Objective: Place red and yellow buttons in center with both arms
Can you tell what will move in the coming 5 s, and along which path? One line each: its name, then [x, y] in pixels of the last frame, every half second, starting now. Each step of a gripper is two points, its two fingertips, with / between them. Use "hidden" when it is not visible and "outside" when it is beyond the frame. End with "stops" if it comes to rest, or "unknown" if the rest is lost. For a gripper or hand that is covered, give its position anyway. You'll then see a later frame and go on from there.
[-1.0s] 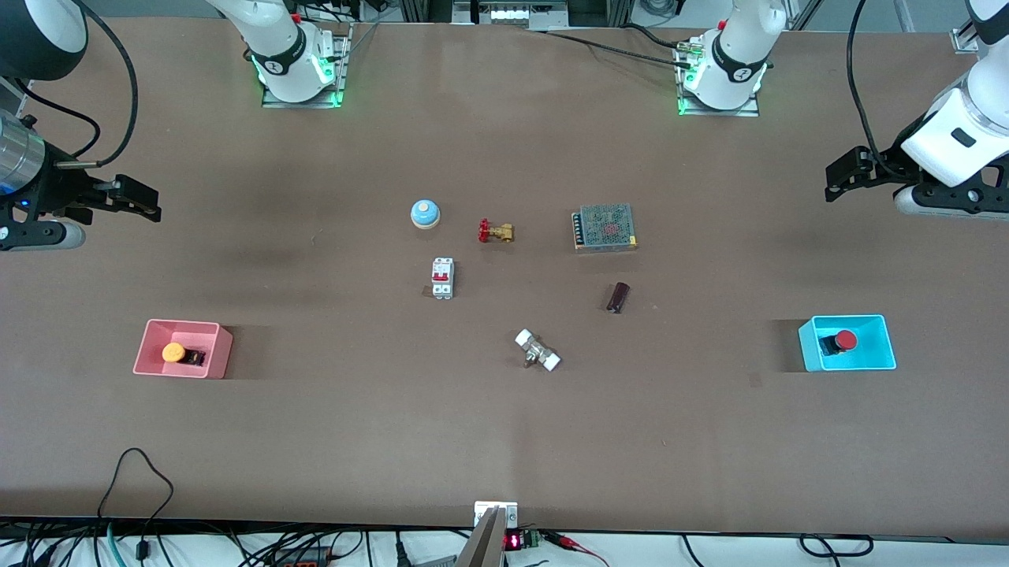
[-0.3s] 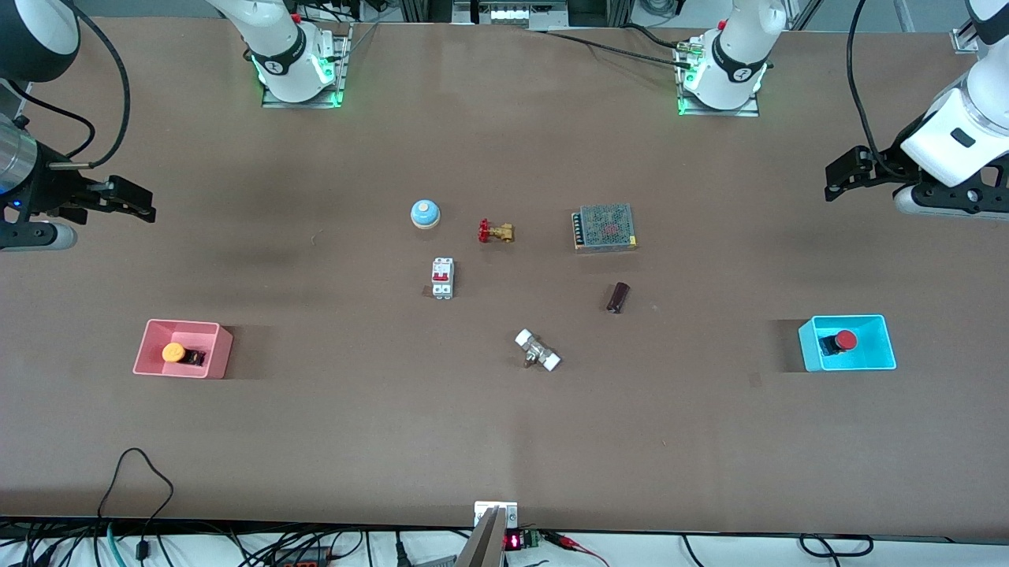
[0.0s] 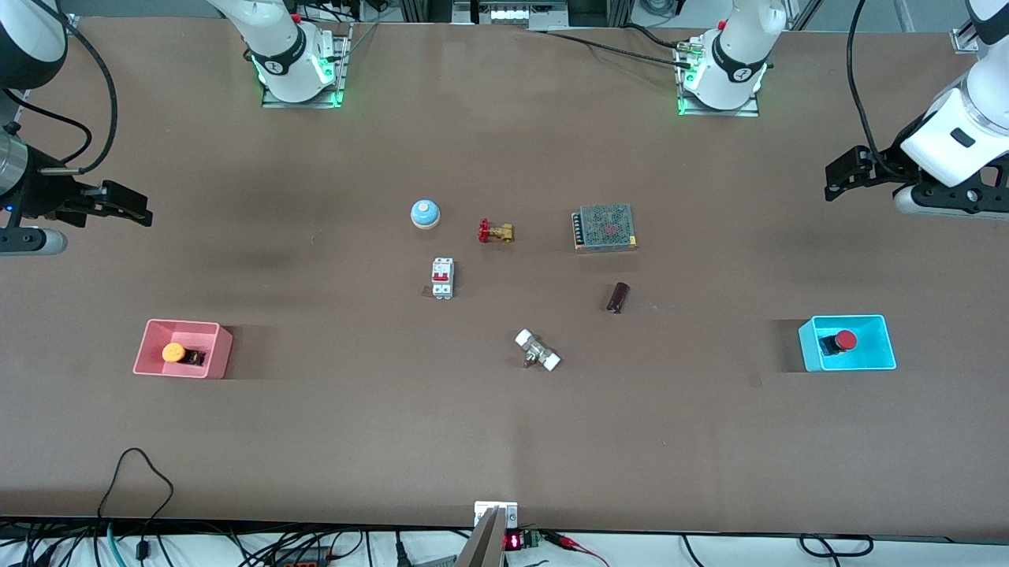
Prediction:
yellow push button: [183, 354] [183, 354] [183, 354] [183, 354] [183, 354] [183, 354] [183, 354] [183, 354] [180, 354] [171, 353] [188, 307]
red push button: [839, 342] [839, 342] [839, 342] [839, 342] [839, 342] [839, 342] [839, 342] [839, 342] [847, 342] [819, 321] [747, 306]
robot's left gripper: [828, 196]/[890, 201] [828, 196]/[890, 201] [828, 200]/[889, 204] [836, 246]/[893, 247] [856, 321]/[908, 319] [831, 344]/[877, 342] [826, 348]/[871, 346] [824, 346]/[852, 345] [835, 345]/[851, 345] [811, 321]/[830, 323] [730, 308]/[746, 309]
robot's right gripper: [85, 220]/[145, 220] [88, 241]/[144, 243] [104, 304]/[154, 308] [124, 340]/[171, 344] [143, 350]/[188, 353] [157, 350]/[201, 352] [164, 350]/[200, 352] [163, 352]/[199, 354] [174, 353]/[192, 354] [167, 355]/[185, 355] [157, 299]/[177, 297]

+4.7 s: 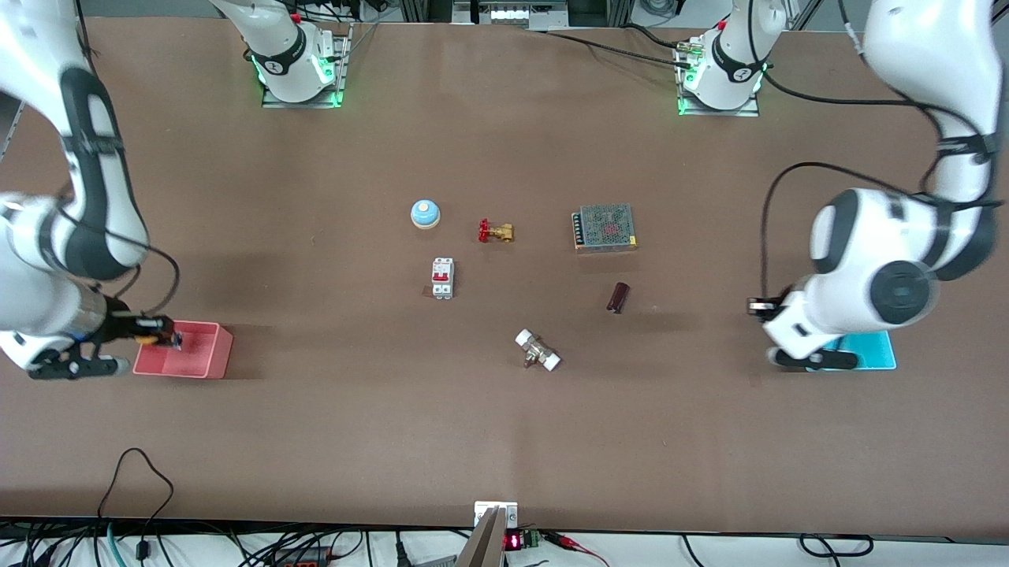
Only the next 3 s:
yellow push button: [158, 334] [216, 283] [263, 279] [309, 275] [336, 273] stops
red push button: [766, 310] [729, 302] [719, 300] [708, 297] stops
robot's left gripper: [757, 311]/[775, 312] [723, 304]/[739, 305] [702, 305]/[717, 304] [687, 299]/[712, 298] [693, 297]/[737, 297] [729, 287]/[779, 289] [781, 269]/[842, 272]
robot's right gripper: [151, 334]/[170, 333] [208, 287]/[227, 285] [292, 281]/[309, 279] [326, 274]/[342, 272] [329, 275]/[347, 273] [318, 281]/[353, 279] [256, 296]/[302, 299]

